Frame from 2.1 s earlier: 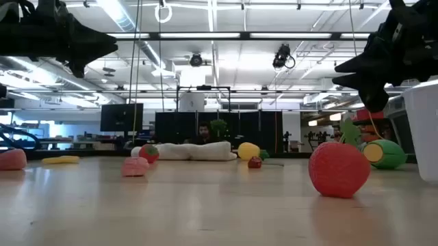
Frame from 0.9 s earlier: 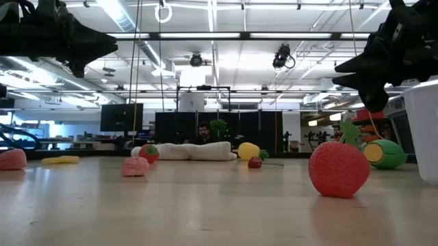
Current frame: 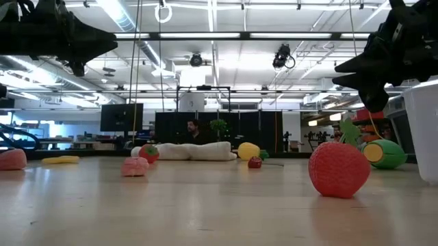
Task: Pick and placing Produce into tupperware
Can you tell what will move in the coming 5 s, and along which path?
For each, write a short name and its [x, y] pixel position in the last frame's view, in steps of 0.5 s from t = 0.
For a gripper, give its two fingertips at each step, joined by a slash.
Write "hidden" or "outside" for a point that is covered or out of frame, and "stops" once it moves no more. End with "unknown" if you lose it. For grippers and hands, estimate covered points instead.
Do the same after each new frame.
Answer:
robot's left gripper: [118, 45]/[117, 38] [114, 23]/[111, 12] [113, 20]/[109, 8] outside outside outside outside outside outside outside outside
robot's right gripper: [334, 71]/[332, 82] [334, 71]/[332, 82] [329, 62]/[329, 76] [327, 67]/[328, 80] outside outside [277, 70]/[270, 69] [261, 114]/[255, 113] [253, 141]/[247, 140] [251, 150]/[245, 148] [250, 150]/[248, 147]

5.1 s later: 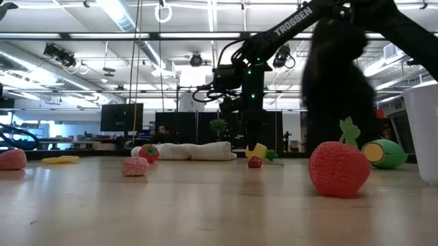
yellow toy pineapple: [259, 152] [259, 152] [259, 152] [259, 152] [260, 152] [260, 137] [291, 61] hidden hidden hidden hidden
robot's right gripper: [251, 150]/[249, 147] [252, 150]/[253, 147] [258, 157]/[261, 153] [257, 160]/[260, 155] [254, 158]/[258, 152] [253, 152]/[257, 149] [266, 66]/[272, 73] outside/[412, 11] outside outside [408, 25]/[384, 51]

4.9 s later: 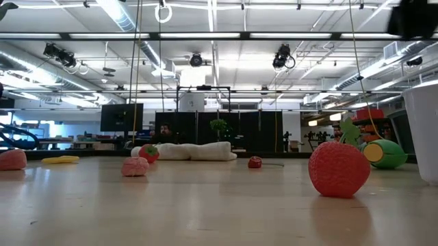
green and yellow toy corn: [384, 154] [384, 154] [385, 154] [387, 154] [388, 151] [391, 143] [409, 79] hidden hidden hidden hidden
white plastic container: [426, 131] [426, 131] [425, 121] [423, 107] [418, 123] [422, 132] stops
robot's right gripper: [422, 1]/[404, 41] [401, 98]/[371, 97] [407, 140]/[373, 137] [408, 163]/[372, 157] [400, 163]/[371, 158] [406, 150]/[380, 147] [420, 75]/[402, 92] outside outside outside outside

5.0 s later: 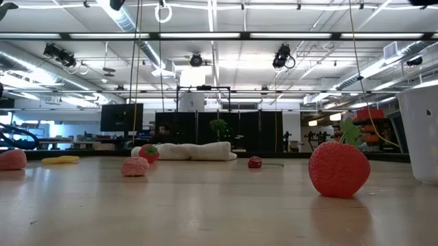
red toy tomato: [149, 154] [149, 154] [149, 154] [149, 154] [149, 154] [149, 154] [164, 141] [191, 119] hidden hidden hidden
robot's left gripper: outside [151, 52]/[150, 49] [155, 117]/[154, 115] [157, 142]/[152, 143] [160, 141]/[156, 143] [164, 146]/[160, 148] [161, 149]/[158, 151] [176, 131]/[176, 131] outside outside outside
robot's right gripper: outside [399, 40]/[373, 57] [306, 61]/[311, 70] [268, 60]/[280, 69] [268, 61]/[279, 69] [267, 61]/[279, 69] [263, 59]/[275, 68] [262, 56]/[274, 64] [298, 2]/[311, 8] outside [325, 24]/[339, 30]

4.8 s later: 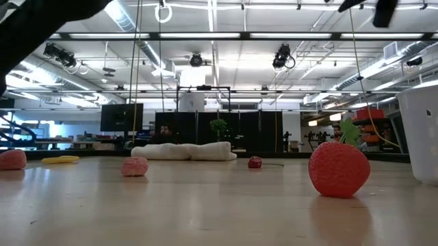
robot's left gripper: outside outside outside [372, 28]/[377, 15] [276, 38]/[277, 30] [249, 35]/[249, 31] [248, 28]/[248, 27] stops
robot's right gripper: [325, 3]/[339, 12] [333, 55]/[348, 58] [335, 61]/[350, 63] [337, 64]/[350, 65] [369, 88]/[357, 87] [355, 140]/[336, 132] [344, 161]/[327, 153] [338, 158]/[322, 152] [345, 164]/[328, 158] [341, 163]/[333, 159] [336, 162]/[334, 161]

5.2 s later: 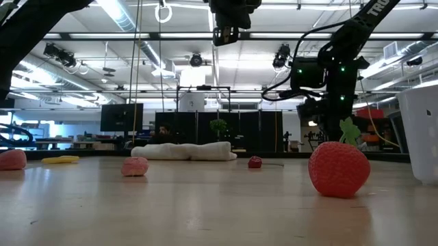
robot's left gripper: [248, 28]/[249, 25] [248, 28]/[249, 26] [250, 26]/[251, 25] [270, 16]/[270, 13] [281, 9]/[281, 7] [266, 41]/[266, 38] [270, 123]/[277, 114] [267, 148]/[273, 145] [269, 165]/[275, 164] [273, 165]/[278, 164] [273, 171]/[275, 171]
robot's right gripper: [330, 161]/[329, 160] [313, 143]/[313, 143] [348, 49]/[348, 49] outside outside outside outside outside outside stops

